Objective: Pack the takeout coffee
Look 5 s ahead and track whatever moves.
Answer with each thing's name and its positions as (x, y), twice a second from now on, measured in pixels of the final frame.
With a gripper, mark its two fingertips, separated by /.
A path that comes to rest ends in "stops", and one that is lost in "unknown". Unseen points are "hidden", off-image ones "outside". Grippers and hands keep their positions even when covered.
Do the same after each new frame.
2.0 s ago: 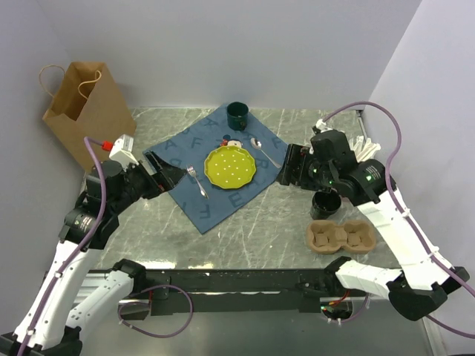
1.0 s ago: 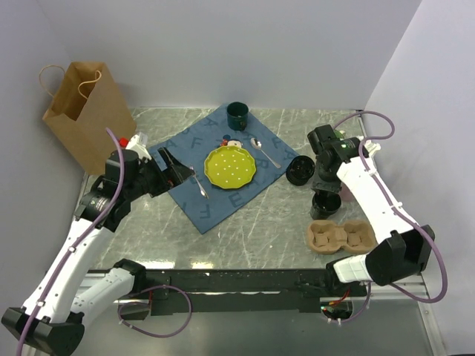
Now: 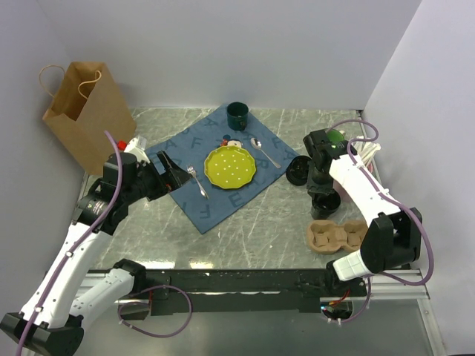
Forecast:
dark translucent takeout cup: (325, 204) (326, 204) (328, 204) (332, 204) (333, 203) (333, 204) (334, 205) (335, 205) (338, 201) (341, 198) (338, 187)
robot's right gripper: (315, 198)/(318, 198) (315, 198)/(318, 198) (315, 197)/(319, 198) (318, 197)/(322, 197) (324, 194)/(327, 194) (322, 197)/(324, 197) (323, 197)/(323, 197) (325, 198)/(325, 198) (323, 197)/(323, 197) (328, 193)/(328, 193) (335, 177)/(335, 177)

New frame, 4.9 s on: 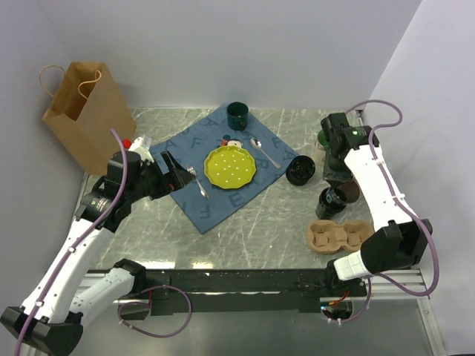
dark translucent takeout cup: (344, 194) (319, 165) (279, 204) (257, 224) (254, 224) stops
robot's left gripper: (174, 185)/(194, 177) (167, 186)/(189, 176) (165, 204)/(186, 192) (163, 204)/(184, 192) (172, 203)/(192, 194) (180, 204)/(199, 196) stops
robot's right gripper: (334, 185)/(334, 185) (310, 159)/(310, 159) (260, 214)/(260, 214) (245, 219)/(248, 217) (267, 187)/(272, 186) (296, 170)/(302, 169) (290, 159)/(299, 160) (292, 164)/(298, 164) (292, 163)/(298, 164) (293, 164)/(296, 165) (296, 163)/(297, 163)

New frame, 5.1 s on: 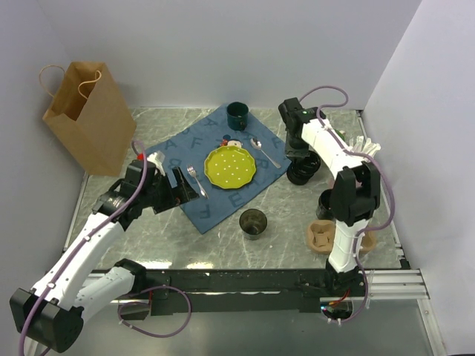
black cup lid: (307, 162) (268, 162) (248, 165) (241, 162) (238, 162) (237, 162) (236, 163) (235, 164) (235, 164) (242, 173) (258, 200)
robot's left gripper: (177, 204)/(197, 196) (194, 175)/(211, 177) (208, 158)/(215, 156) (210, 162)/(215, 161) (215, 164)/(217, 162) (226, 164)/(227, 162) (232, 166)/(233, 164) (233, 163)/(233, 162) (232, 165)/(232, 165) (233, 172)/(233, 172) (249, 209)/(249, 209)
robot's right gripper: (296, 162)/(296, 162) (252, 164)/(253, 164) (241, 169)/(242, 169) (236, 167)/(236, 167) (236, 165)/(236, 165) (235, 164)/(235, 164) (234, 164)/(234, 164) (232, 166)/(232, 166) (233, 169)/(236, 167) (275, 185)/(298, 186) (302, 208)/(328, 211)

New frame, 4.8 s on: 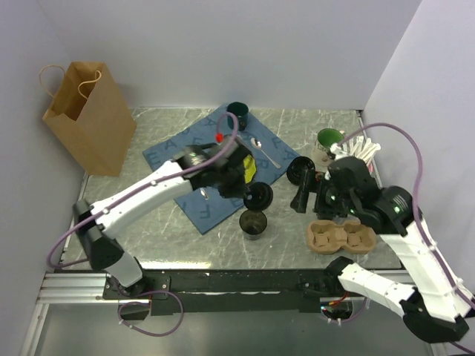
black cup lid: (258, 196) (256, 209) (255, 218) stops
robot's left gripper: (245, 196)/(245, 196) (244, 213)/(244, 213) (244, 216)/(244, 216) (244, 217)/(244, 217) (241, 219)/(241, 219) (243, 221)/(244, 221) (244, 217)/(249, 217) (234, 214)/(248, 213) (220, 211)/(237, 207) (229, 213)/(245, 211) (229, 214)/(245, 213)
robot's right gripper: (293, 203)/(319, 206) (309, 210)/(335, 214) (309, 211)/(335, 214) (308, 212)/(335, 214) (307, 211)/(333, 213) (307, 211)/(333, 213) (306, 211)/(333, 213) (278, 218)/(300, 217) (264, 213)/(283, 212) (263, 216)/(278, 216) (259, 217)/(271, 217)

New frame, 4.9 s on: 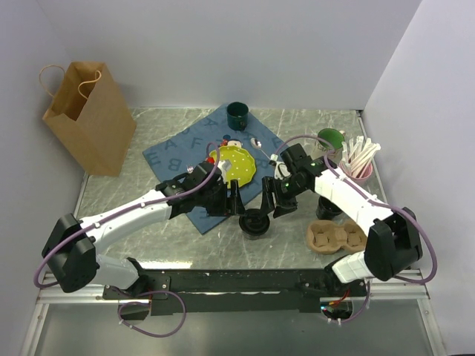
robot's left gripper: (229, 214)/(245, 213) (227, 217)/(244, 217) (228, 218)/(243, 217) (227, 219)/(242, 218) (227, 219)/(242, 219) (230, 221)/(244, 220) (233, 222)/(245, 221) (234, 223)/(245, 221) (237, 226)/(247, 224) stops
robot's right gripper: (260, 216)/(273, 216) (257, 218)/(268, 219) (257, 218)/(267, 219) (256, 216)/(265, 216) (253, 216)/(266, 217) (255, 219)/(264, 220) (254, 221)/(260, 221) (253, 218)/(260, 219) (258, 212)/(266, 213) (267, 223)/(273, 224) (266, 223)/(271, 225)

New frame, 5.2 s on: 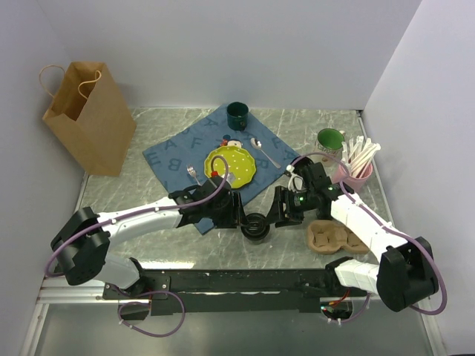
dark translucent takeout cup: (255, 228) (256, 228) (257, 228) (257, 228) (259, 227) (260, 227) (261, 227) (263, 226) stops
black cup lid: (255, 225) (256, 225) (257, 225) (257, 225) (259, 224) (260, 224) (261, 224) (263, 223) stops
robot's left gripper: (235, 226)/(248, 225) (236, 220)/(251, 218) (239, 224)/(254, 223) (242, 225)/(256, 225) (246, 225)/(257, 225) (248, 226)/(258, 225) (250, 226)/(259, 225) stops
robot's right gripper: (264, 222)/(275, 225) (265, 220)/(276, 223) (267, 218)/(279, 220) (268, 219)/(279, 220) (272, 224)/(281, 226) (273, 226)/(275, 227) (274, 224)/(276, 225) (274, 213)/(277, 214) (271, 214)/(273, 214) (270, 213)/(271, 213) (271, 204)/(281, 207)

